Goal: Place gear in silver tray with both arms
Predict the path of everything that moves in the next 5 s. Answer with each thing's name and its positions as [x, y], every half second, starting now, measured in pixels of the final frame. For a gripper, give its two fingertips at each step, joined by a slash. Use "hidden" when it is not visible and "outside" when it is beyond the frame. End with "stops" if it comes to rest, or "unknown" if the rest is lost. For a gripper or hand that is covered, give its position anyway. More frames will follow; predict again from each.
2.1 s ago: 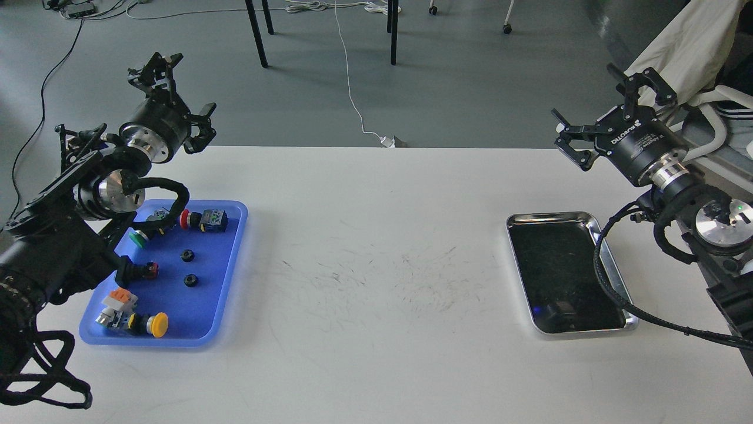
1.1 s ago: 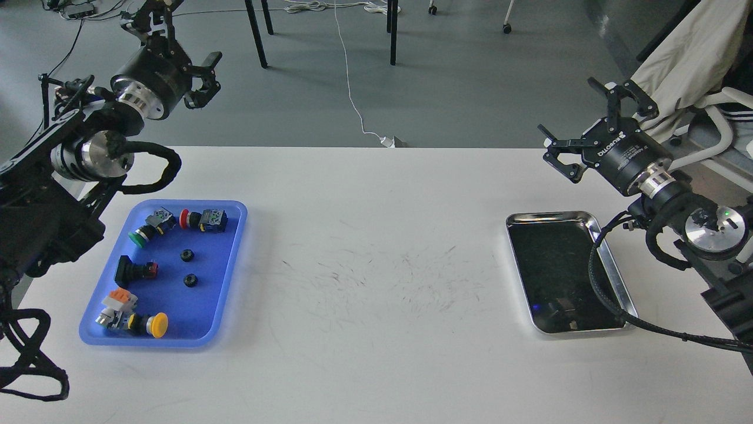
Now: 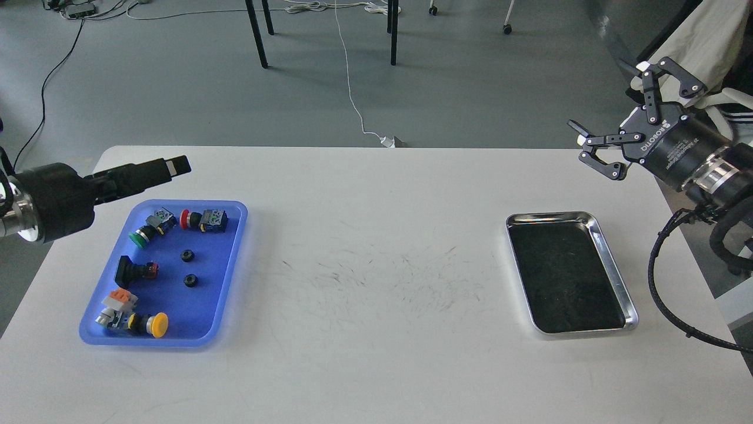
small black gear: [187, 256] hidden [187, 256] [187, 256] [188, 256] [190, 234] [191, 210] [310, 213] [453, 259] [450, 286] [448, 302]
robot's left gripper: [184, 169]/[146, 179] [206, 235]/[165, 217] [216, 263]/[178, 244] [202, 257]/[166, 242] [198, 253]/[174, 244] [191, 253]/[185, 251] [182, 228]/[177, 226] [330, 203]/[326, 200] [477, 272]/[473, 269] [450, 288]/[444, 285] [470, 302]/[433, 286]
robot's right gripper: [620, 62]/[574, 118] [645, 60]/[594, 112] [649, 57]/[598, 109] [659, 54]/[606, 105] [661, 53]/[607, 104] [660, 52]/[607, 104] [663, 50]/[609, 101] [685, 51]/[629, 101] [707, 68]/[651, 114] stops

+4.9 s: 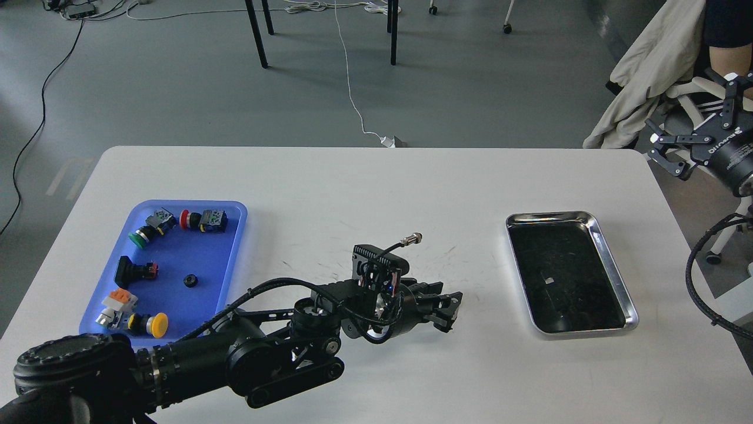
small black gear: [448, 302] [448, 302] [448, 302] [448, 302] [448, 302] [448, 302] [448, 302] [448, 302] [447, 300] [487, 232] [563, 232]
robot's left gripper: [465, 300]/[436, 286] [493, 248]/[450, 238] [353, 131]/[327, 158] [273, 91]/[266, 134] [271, 87]/[264, 130] [268, 79]/[263, 123] [266, 74]/[262, 118] [264, 70]/[261, 115] [264, 70]/[261, 114] [264, 69]/[261, 114] [274, 72]/[271, 117]
robot's right gripper: [708, 71]/[652, 117] [707, 68]/[651, 114] [647, 47]/[600, 104] [416, 185]/[446, 214] [437, 273]/[478, 269] [435, 300]/[471, 292] [435, 309]/[470, 297] [434, 307]/[461, 296] [450, 301]/[450, 301] [489, 228]/[490, 228] [571, 238]/[571, 238]

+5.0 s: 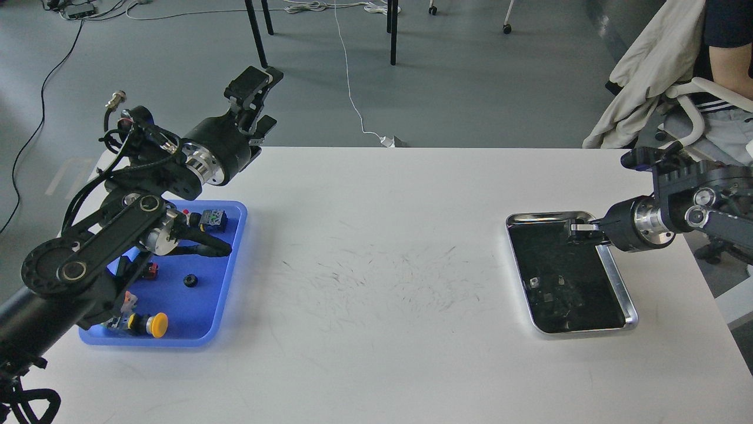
small black gear: [571, 233] [559, 244] [554, 256] stops
small black gear: [191, 280] [191, 280] [191, 280] [191, 280] [191, 280] hidden [191, 280] [191, 280] [197, 276] [292, 189] [441, 256]
robot's left gripper: [273, 72]/[270, 116] [272, 70]/[269, 114] [270, 69]/[267, 114] [216, 69]/[214, 114] [190, 192]/[155, 208] [204, 268]/[164, 256] [207, 277]/[175, 264] [207, 282]/[189, 275] [198, 277]/[195, 276] [288, 186]/[285, 184] [473, 260]/[470, 258]
robot's right gripper: [568, 239]/[568, 239] [541, 248]/[577, 252] [539, 158]/[576, 173] outside/[619, 57] [704, 135]/[650, 170] [693, 143]/[641, 178] [693, 145]/[642, 180] [695, 144]/[643, 179] [697, 143]/[645, 178] [711, 136]/[657, 171] [736, 129]/[679, 164]

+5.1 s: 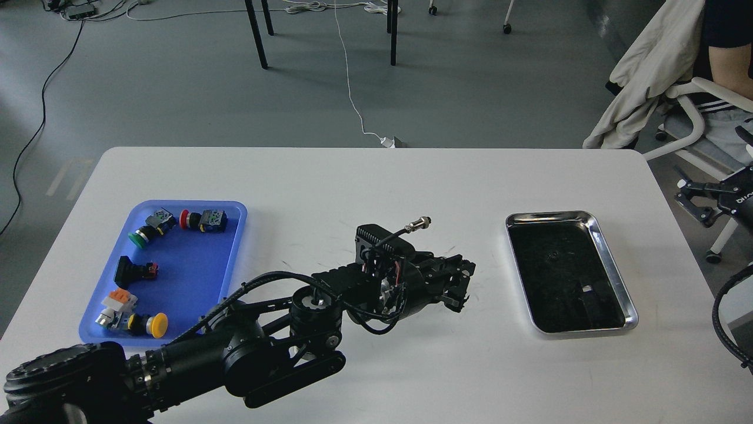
small black gear: [465, 266] [438, 270] [439, 281] [439, 290] [440, 292] [440, 292] [440, 292] [440, 292] [439, 292] [435, 289] [451, 249]
robot's left gripper: [469, 266]/[465, 264] [442, 267]/[436, 264] [450, 282]/[432, 271] [459, 260]/[419, 247] [373, 120]/[346, 146] [198, 67]/[200, 114] [184, 66]/[189, 114] [186, 66]/[190, 113] [183, 60]/[189, 109] [181, 58]/[187, 107] [180, 54]/[186, 103]
robot's right gripper: [738, 129]/[680, 164] [741, 129]/[683, 165] [741, 129]/[683, 165] [732, 117]/[675, 154] [596, 73]/[572, 131] [423, 184]/[457, 203] [425, 273]/[466, 261] [425, 289]/[462, 274] [422, 299]/[456, 283] [432, 295]/[443, 290] [440, 250]/[441, 249]

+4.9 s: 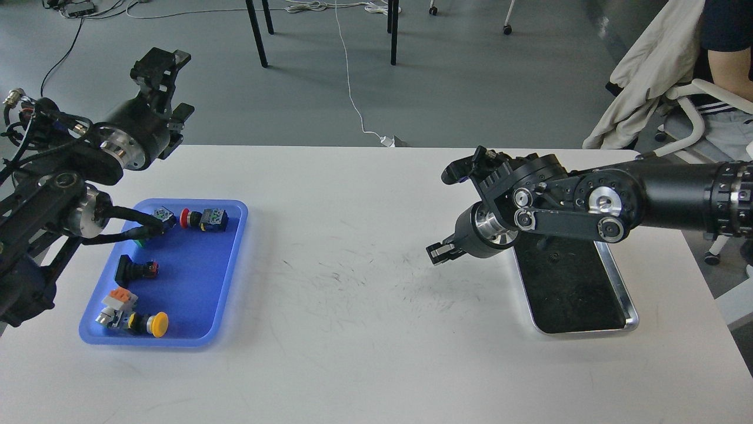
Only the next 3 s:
small black gear: [439, 256] [557, 189] [576, 269] [569, 269] stops
robot's left gripper: [180, 55]/[186, 104] [182, 52]/[189, 101] [185, 54]/[191, 102] [186, 54]/[191, 103] [185, 54]/[191, 103] [197, 56]/[207, 105] [199, 62]/[221, 109]
robot's right gripper: [440, 262]/[440, 262] [564, 168]/[565, 168] [568, 273]/[569, 273] [546, 272]/[589, 273] [540, 133]/[574, 155] [598, 34]/[555, 87] [590, 89]/[546, 133]

